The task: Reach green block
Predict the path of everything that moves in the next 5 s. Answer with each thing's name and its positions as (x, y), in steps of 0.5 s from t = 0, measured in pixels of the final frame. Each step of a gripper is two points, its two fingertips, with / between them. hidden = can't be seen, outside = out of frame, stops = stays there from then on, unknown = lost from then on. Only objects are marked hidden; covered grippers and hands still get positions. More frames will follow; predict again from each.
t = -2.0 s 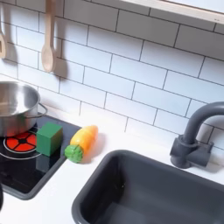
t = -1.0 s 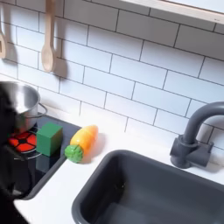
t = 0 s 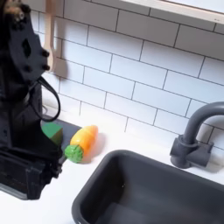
gripper: outside/(34, 193) (0, 157)/(38, 170) (4, 143)/(38, 155) (10, 131)/(43, 142) (18, 123)/(49, 133) (20, 115)/(50, 124) (19, 114)/(49, 122) (18, 115)/(47, 124) (20, 121)/(48, 129) (26, 125)/(54, 133) (27, 127)/(54, 135)

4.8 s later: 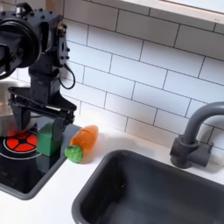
orange toy carrot: (82, 143) (82, 143) (82, 143) (83, 144) (85, 144) (87, 145) stops
gripper: (27, 126)/(54, 134) (28, 128)/(55, 136) (35, 132)/(61, 141) (36, 137)/(62, 144) (37, 140)/(62, 148) (40, 143)/(65, 151) stops

